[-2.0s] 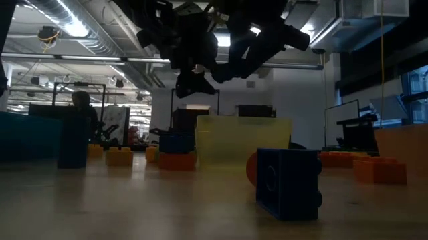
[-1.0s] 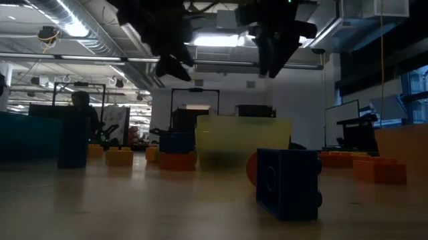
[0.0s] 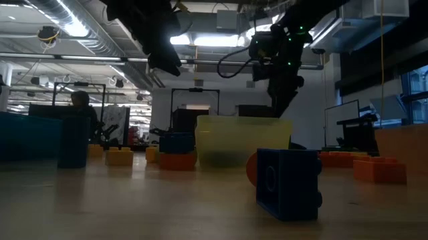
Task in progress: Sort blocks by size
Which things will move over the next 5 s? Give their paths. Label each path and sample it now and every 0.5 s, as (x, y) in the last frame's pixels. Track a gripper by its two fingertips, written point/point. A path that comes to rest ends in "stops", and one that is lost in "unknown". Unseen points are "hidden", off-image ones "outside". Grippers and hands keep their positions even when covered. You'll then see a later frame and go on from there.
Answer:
medium green block: hidden hidden hidden hidden hidden hidden (253, 115) (226, 104) (199, 93) (199, 94) (195, 94)
robot's left gripper: (178, 75)/(179, 67) (176, 90)/(177, 83) (173, 102)/(174, 95) (173, 102)/(174, 95) (173, 102)/(174, 95) (180, 96)/(182, 89) (193, 82)/(195, 76) (199, 83)/(201, 78) (204, 97)/(205, 94) (203, 99)/(203, 97) (193, 102)/(193, 100)
robot's right gripper: (277, 117)/(275, 117) (276, 123)/(277, 123) (278, 138)/(279, 137) (283, 139)/(284, 137) (289, 142)/(290, 140) (281, 142)/(282, 141) (245, 112)/(247, 114) (215, 89)/(217, 93) (205, 82)/(205, 85) (206, 84)/(206, 87) (210, 88)/(210, 90)

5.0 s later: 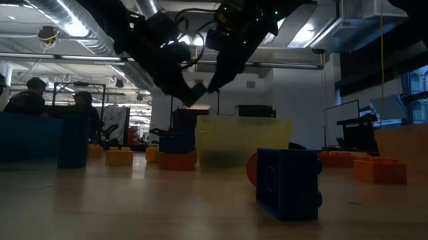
medium green block: (195, 94) (115, 90) (47, 90) (33, 101) hidden hidden hidden hidden hidden hidden hidden
long green block: hidden hidden hidden hidden hidden hidden hidden hidden hidden (295, 125) (257, 90)
robot's left gripper: (193, 102)/(193, 100) (109, 94)/(111, 88) (23, 85)/(30, 83) (25, 86)/(32, 82) (40, 90)/(47, 84) (78, 93)/(83, 85) (102, 91)/(106, 82) (113, 89)/(118, 79) (122, 89)/(126, 81) (133, 86)/(134, 78) (134, 88)/(134, 82)
robot's right gripper: (210, 88)/(210, 90) (253, 109)/(252, 108) (266, 112)/(264, 112) (288, 108)/(285, 108) (325, 113)/(322, 113) (336, 142)/(328, 138) (338, 145)/(329, 141) (335, 150)/(328, 147) (327, 152)/(325, 150) (293, 121)/(291, 121) (255, 77)/(251, 80)

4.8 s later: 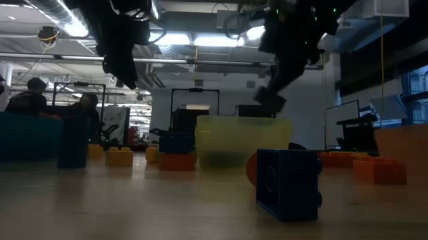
long green block: (270, 99) (243, 97) (235, 161) stops
small yellow block: (94, 151) (94, 151) (94, 151) (94, 151) (94, 151) (94, 151) (93, 151) (91, 151) hidden hidden (150, 132)
robot's left gripper: (134, 88)/(135, 82) (134, 89)/(135, 84) (128, 94)/(129, 89) (101, 127)/(105, 127) (89, 142)/(96, 146) (90, 143)/(97, 147) (83, 141)/(90, 146) (82, 141)/(90, 146) (81, 145)/(91, 151) (83, 153)/(90, 157) (161, 140)/(168, 135)
robot's right gripper: (268, 92)/(265, 94) (239, 72)/(233, 75) (234, 88)/(230, 88) (245, 98)/(240, 97) (249, 101)/(244, 100) (249, 101)/(244, 100) (249, 101)/(244, 100) (249, 101)/(244, 100) (252, 101)/(246, 100) (270, 102)/(264, 100) (297, 72)/(293, 70)

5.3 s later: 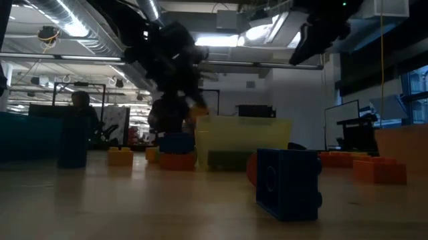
small yellow block: (199, 112) (236, 61) (239, 50) (239, 50) (240, 48) (242, 46) (250, 51) (292, 75) (371, 82) (406, 83) hidden
robot's left gripper: (199, 117)/(205, 108) (240, 61)/(242, 50) (242, 54)/(243, 43) (242, 55)/(243, 43) (244, 50)/(245, 38) (245, 48)/(246, 36) (244, 56)/(245, 41) (228, 85)/(231, 72) (223, 89)/(225, 78) (219, 92)/(223, 84) (187, 121)/(195, 118)
robot's right gripper: (292, 62)/(291, 62) (253, 37)/(254, 37) (253, 35)/(254, 36) (251, 33)/(252, 33) (239, 41)/(240, 34) (239, 40)/(239, 35) (243, 50)/(243, 47) (282, 72)/(280, 72) (399, 81)/(394, 88) (413, 81)/(407, 87) (410, 82)/(405, 89)

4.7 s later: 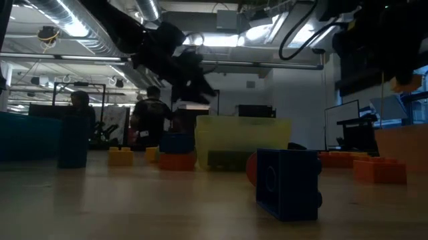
robot's left gripper: (209, 104)/(215, 97) (181, 127)/(190, 124) (177, 138)/(187, 136) (173, 147)/(183, 147) (174, 150)/(179, 150) (196, 132)/(199, 131) (241, 72)/(243, 67) (253, 38)/(253, 32) (253, 31)/(253, 25) (258, 27)/(258, 20) (258, 28)/(257, 21)
robot's right gripper: (411, 82)/(406, 88) (409, 82)/(403, 90) (402, 82)/(397, 91) (393, 81)/(389, 92) (382, 81)/(379, 92) (295, 70)/(298, 77) (273, 58)/(278, 57) (257, 37)/(263, 33) (250, 30)/(260, 26) (246, 31)/(256, 27) (248, 32)/(253, 30)

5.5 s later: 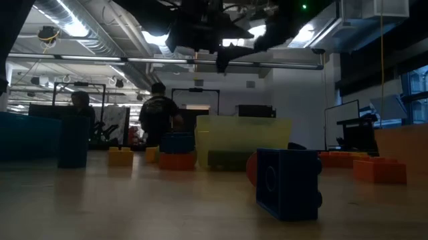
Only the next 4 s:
small dark block: (261, 44) (336, 81) (397, 85) hidden hidden hidden hidden hidden hidden
robot's left gripper: (253, 51)/(253, 38) (240, 74)/(241, 62) stops
robot's right gripper: (257, 49)/(261, 47) (347, 97)/(347, 98) outside outside outside outside outside outside outside

